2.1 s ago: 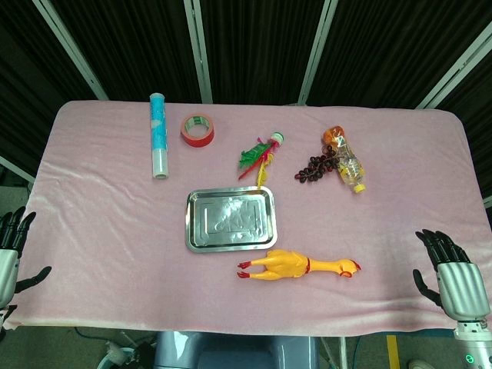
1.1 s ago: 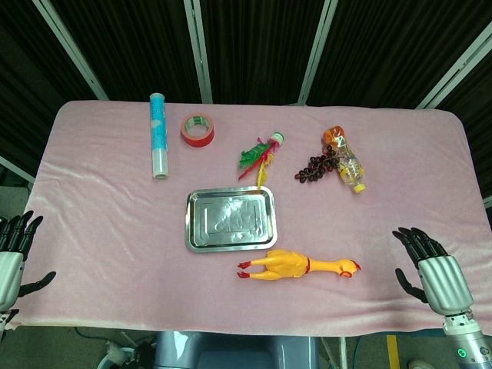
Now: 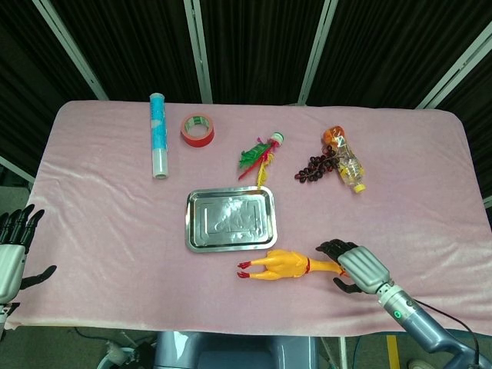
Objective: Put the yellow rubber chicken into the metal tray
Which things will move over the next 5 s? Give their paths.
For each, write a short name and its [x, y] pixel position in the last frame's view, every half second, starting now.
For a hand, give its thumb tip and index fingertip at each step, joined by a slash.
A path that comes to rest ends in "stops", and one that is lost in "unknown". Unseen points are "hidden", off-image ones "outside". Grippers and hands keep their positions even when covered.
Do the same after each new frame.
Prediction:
yellow rubber chicken: [296, 265] [296, 265] [295, 266] [293, 268] [290, 268] [289, 261] [276, 250] [270, 239] [267, 237] [266, 237] [263, 237]
left robot hand: [55, 267]/[43, 211] [55, 267]/[44, 211] [53, 267]/[40, 211] [53, 269]/[39, 212] [64, 269]/[54, 213] [106, 267]/[106, 213] [165, 258]/[174, 206] [198, 249]/[212, 202] [229, 247]/[244, 205] [246, 247]/[258, 211] [249, 242]/[256, 219]
right robot hand: [334, 279]/[317, 248] [323, 278]/[306, 251] [317, 274]/[306, 257] [314, 274]/[305, 260] [312, 274]/[303, 259] [313, 268]/[304, 254] [301, 258]/[292, 243] [295, 248]/[288, 233] [292, 245]/[285, 230] [290, 247]/[283, 232] [288, 248]/[281, 233]

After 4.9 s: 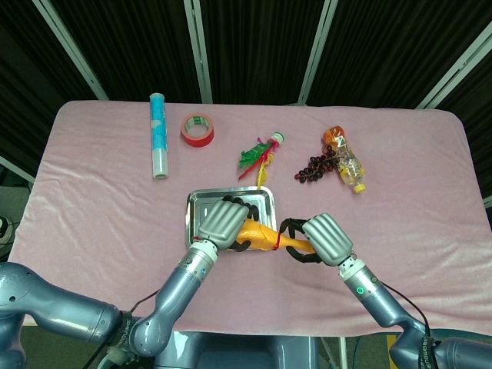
yellow rubber chicken: [263, 237] [262, 237] [263, 236] [261, 236] [262, 238] [264, 239] [264, 239] [262, 233] [243, 230] [218, 225] [220, 218]
left robot hand: [249, 242]/[256, 219] [251, 241]/[257, 220] [248, 244]/[258, 192] [248, 241]/[256, 218] [251, 241]/[257, 221] [252, 244]/[259, 209] [238, 246]/[247, 187] [205, 240]/[211, 177] [165, 235]/[161, 171] [132, 231]/[121, 168] [128, 230]/[115, 168]
right robot hand: [288, 248]/[281, 233] [288, 248]/[281, 234] [288, 246]/[281, 231] [287, 248]/[281, 233] [288, 249]/[281, 234] [289, 249]/[283, 235] [289, 248]/[283, 233] [287, 243]/[281, 227] [269, 238]/[262, 223] [242, 231]/[235, 218] [243, 224]/[237, 211]

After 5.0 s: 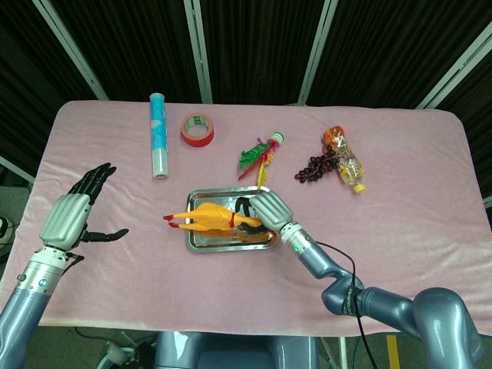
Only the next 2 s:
yellow rubber chicken: [220, 218] [226, 222] [230, 230] stops
left robot hand: [128, 230]/[115, 168] [128, 229]/[115, 167] [128, 228]/[115, 165] [91, 224]/[72, 163] [68, 244]/[51, 185]
right robot hand: [243, 224]/[237, 211] [248, 228]/[240, 212] [258, 231]/[244, 184] [321, 189]/[314, 176] [403, 214]/[402, 181]

